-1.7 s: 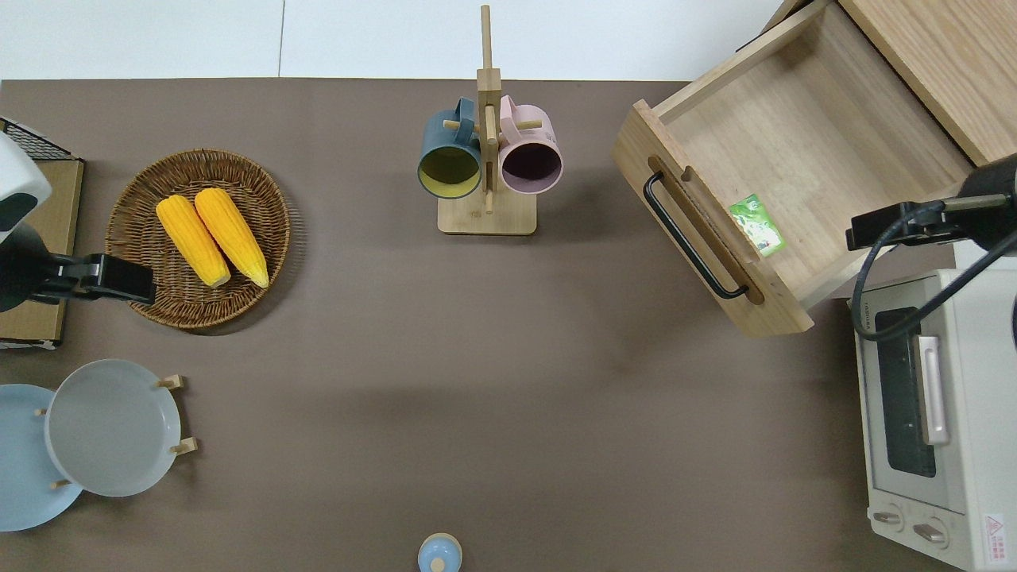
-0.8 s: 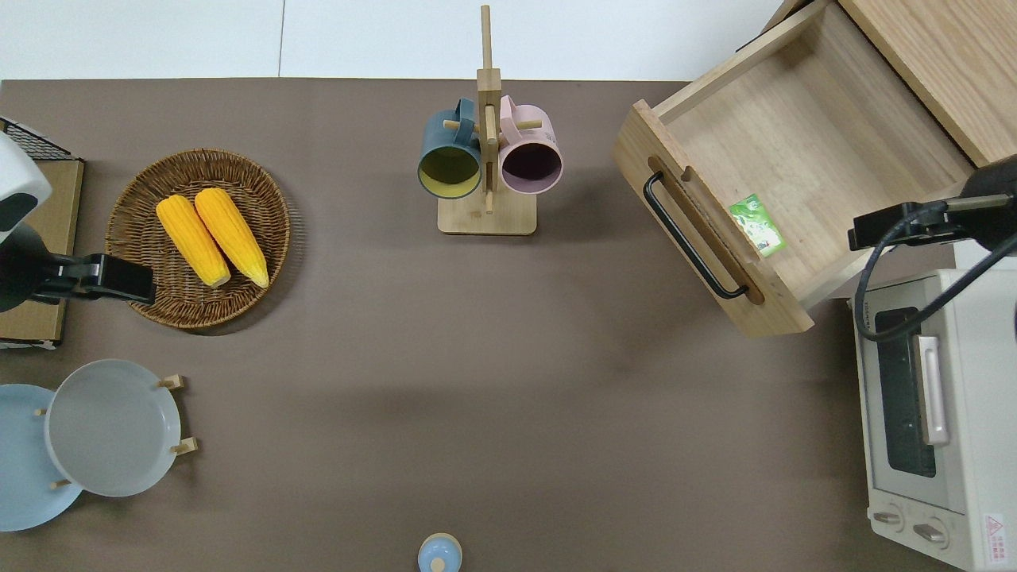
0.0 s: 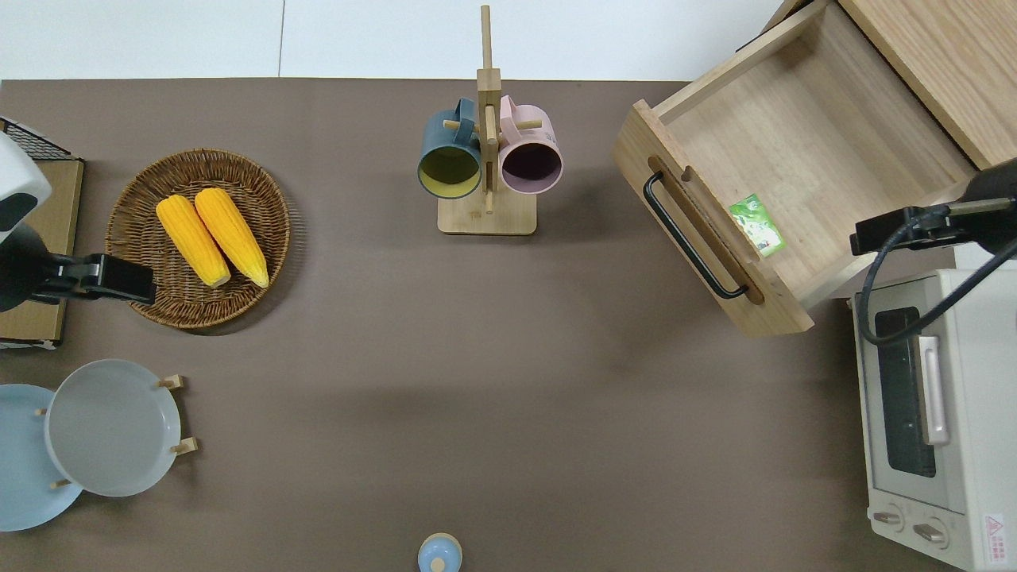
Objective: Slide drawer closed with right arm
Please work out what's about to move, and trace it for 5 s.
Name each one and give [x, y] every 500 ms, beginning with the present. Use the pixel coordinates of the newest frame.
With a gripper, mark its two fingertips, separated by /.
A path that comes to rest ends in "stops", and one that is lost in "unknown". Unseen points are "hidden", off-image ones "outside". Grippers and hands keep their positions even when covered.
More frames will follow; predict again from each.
right gripper: [855, 229]/[852, 249] [849, 239]/[846, 260] [868, 240]/[866, 261] [880, 243]/[878, 264] [841, 264]/[840, 285] [746, 292]/[748, 313] [661, 302]/[667, 323] [651, 286]/[663, 306] [661, 268]/[674, 287] [674, 250]/[687, 268] [686, 232]/[699, 249]

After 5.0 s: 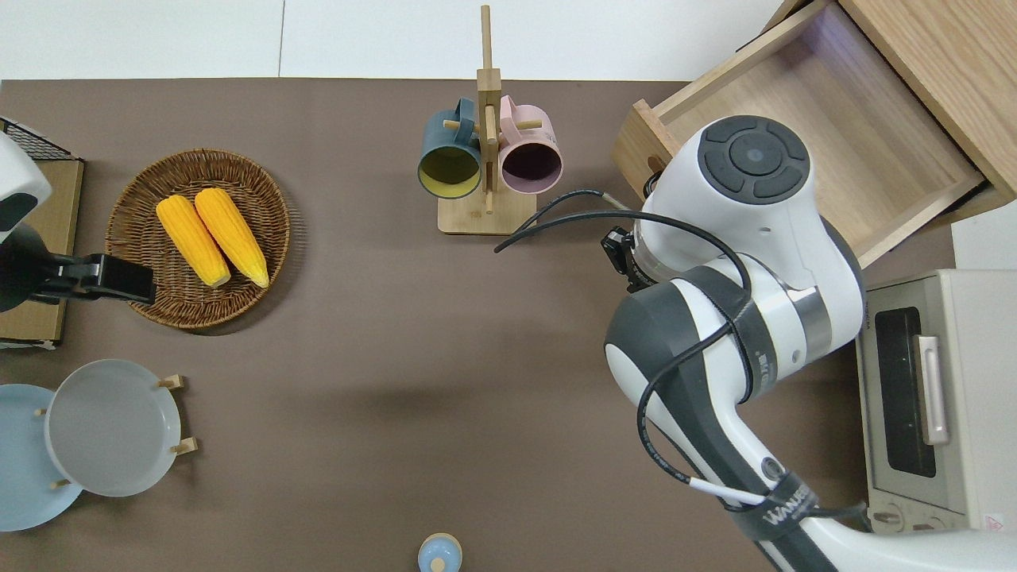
wooden drawer with black handle: [798, 167] [808, 159] [819, 152] [850, 131] [885, 108] [916, 87] [941, 71] [950, 64] [957, 58] stops
right gripper: [686, 232]/[699, 249] [700, 220]/[713, 238] [713, 208]/[726, 226] [747, 185]/[759, 202] [783, 160]/[796, 177] [819, 141]/[831, 158] [853, 129]/[866, 146] [865, 125]/[878, 142] [873, 122]/[886, 140] [866, 124]/[879, 141] [809, 143]/[822, 160]

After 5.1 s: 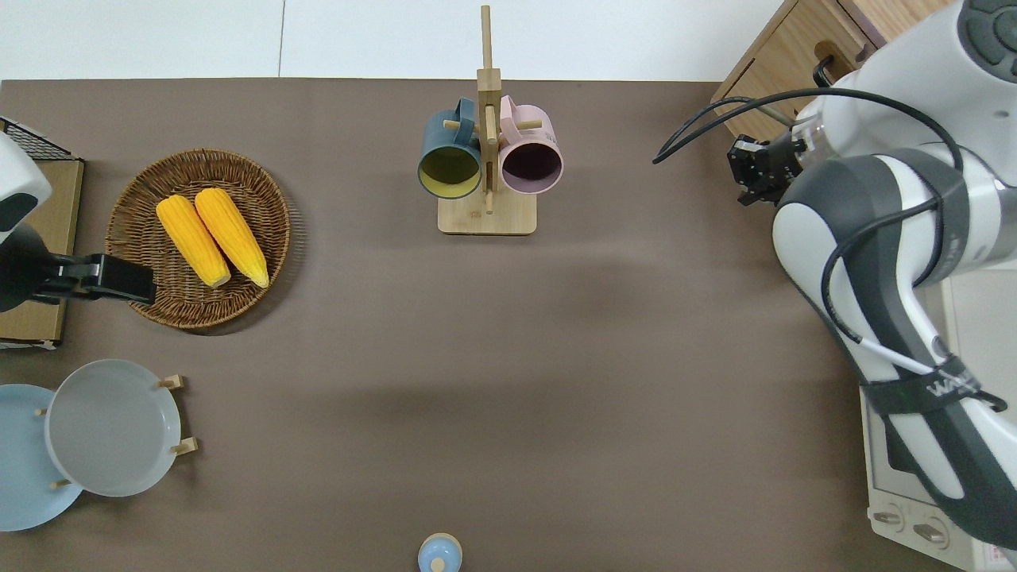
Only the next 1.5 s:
right gripper: [790, 149]/[803, 167] [738, 187]/[747, 206] [763, 234]/[769, 254] [783, 265]/[787, 286]

